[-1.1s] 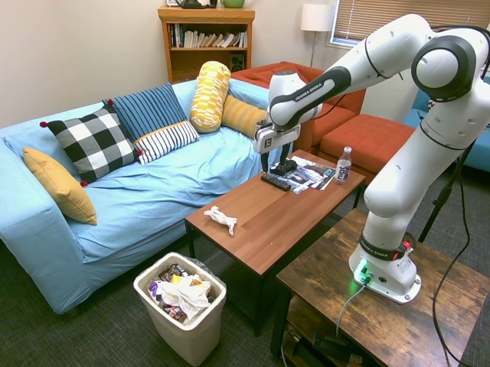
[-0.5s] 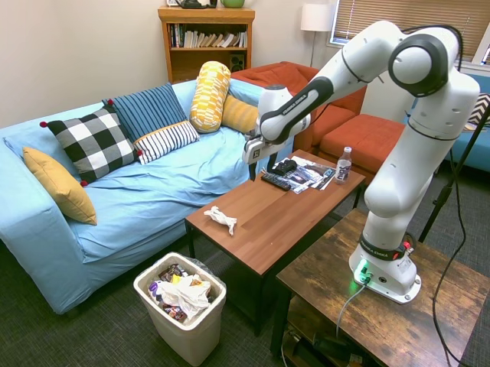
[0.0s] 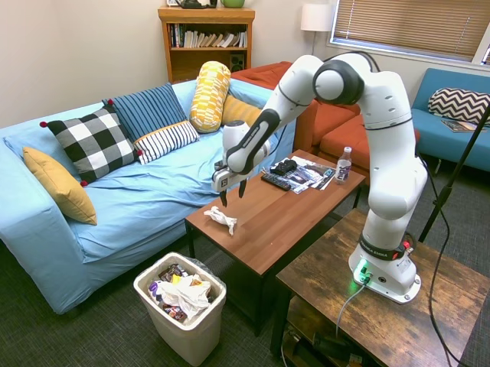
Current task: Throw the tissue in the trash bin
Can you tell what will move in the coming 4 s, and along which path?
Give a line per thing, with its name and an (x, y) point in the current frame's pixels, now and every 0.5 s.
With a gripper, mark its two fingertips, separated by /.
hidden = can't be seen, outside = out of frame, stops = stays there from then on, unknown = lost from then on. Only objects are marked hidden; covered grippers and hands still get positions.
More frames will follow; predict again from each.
crumpled white tissue: (221, 219) (222, 220) (222, 221) (223, 220) (217, 229) (201, 254) (185, 279) (181, 287) (181, 288)
robot gripper: (225, 206)/(240, 197) (215, 223)/(230, 214) (215, 225)/(227, 218) (217, 223)/(224, 218) (212, 229)/(216, 226) (196, 250)/(200, 246) (179, 271)/(184, 267) (170, 279)/(182, 270) (167, 281)/(185, 268)

